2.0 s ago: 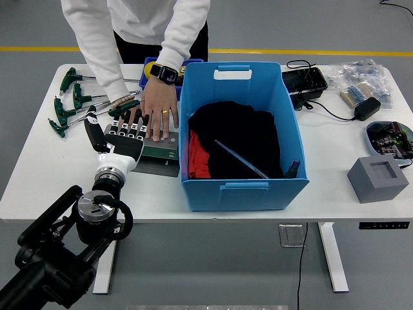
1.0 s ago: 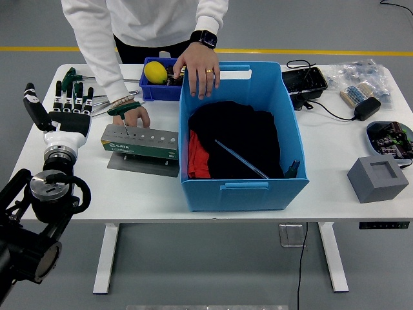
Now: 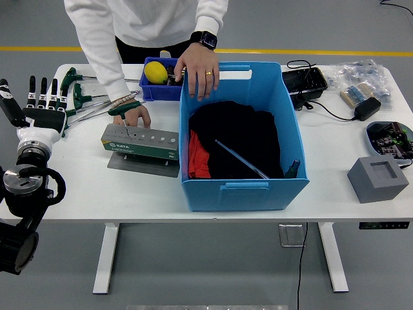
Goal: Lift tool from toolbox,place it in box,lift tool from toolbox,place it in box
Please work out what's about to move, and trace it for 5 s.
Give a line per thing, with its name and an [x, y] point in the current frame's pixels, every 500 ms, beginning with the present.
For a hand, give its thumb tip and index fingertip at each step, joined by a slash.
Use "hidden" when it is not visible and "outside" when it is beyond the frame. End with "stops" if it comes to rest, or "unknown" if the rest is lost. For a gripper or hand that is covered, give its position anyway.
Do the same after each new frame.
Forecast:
black and white robot hand: [3, 80]/[33, 77] [23, 103]/[52, 99] [51, 121]/[81, 119] [67, 128]/[94, 129] [75, 129]/[103, 130] [81, 121]/[108, 125] [88, 120]/[114, 125] [91, 117]/[117, 123] [90, 117]/[115, 123] [95, 117]/[121, 124] [92, 110]/[118, 118]
human hand with watch and ring on the right: [177, 80]/[192, 98] [177, 80]/[192, 98] [177, 80]/[192, 97] [229, 61]/[241, 65] [233, 72]/[249, 70] [228, 76]/[248, 72] stops

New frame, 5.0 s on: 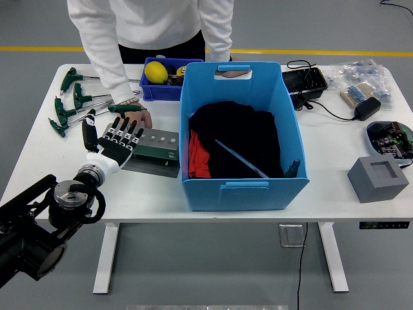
green T-handle hex key: [125, 117] [124, 116] [121, 116] [130, 112] [133, 99] [130, 86] [125, 71] [132, 59] [161, 77] [230, 124] [243, 131]
black and white robot hand: [92, 110]/[118, 118] [94, 105]/[119, 114] [92, 100]/[116, 111] [100, 92]/[127, 99] [101, 76]/[131, 83] [101, 59]/[128, 68] [104, 39]/[122, 53] [130, 50]/[126, 57] [163, 76]/[152, 78] [226, 136]/[218, 119] [239, 138]/[239, 116]
human hand with bead bracelet on the left: [150, 128]/[136, 132] [149, 127]/[135, 132] [146, 126]/[132, 130] [148, 104]/[130, 118] [110, 56]/[92, 64] [94, 38]/[77, 44] [91, 45]/[74, 51] [100, 42]/[85, 47] [106, 43]/[90, 48] [103, 10]/[91, 11] outside
human hand with watch and ring on the right: [228, 76]/[248, 72] [228, 76]/[248, 72] [228, 76]/[248, 72] [228, 75]/[247, 72] [232, 63]/[245, 65] [232, 50]/[240, 57] [214, 43]/[228, 50] [203, 56]/[215, 64] [203, 57]/[215, 64] [190, 45]/[201, 52] [121, 22]/[130, 36]

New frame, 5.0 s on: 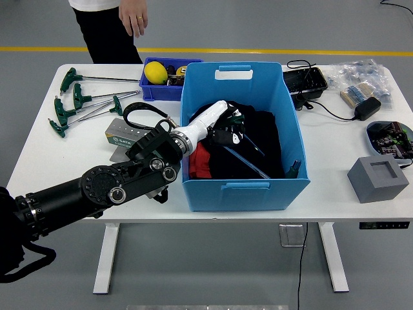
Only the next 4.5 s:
green T-handle hex key: [243, 131] [245, 137] [226, 145] [222, 149] stops
black and white robot hand: [239, 138]/[239, 116] [246, 148]/[257, 126] [238, 154]/[257, 121] [246, 146]/[260, 101] [225, 112]/[221, 70] [178, 78]/[155, 35] [135, 68]/[105, 31] [115, 75]/[96, 54] [95, 74]/[103, 69] [69, 72]/[87, 72]
human hand with watch and ring on the right: [121, 22]/[130, 36] [60, 34]/[67, 37] outside outside outside outside outside outside outside outside

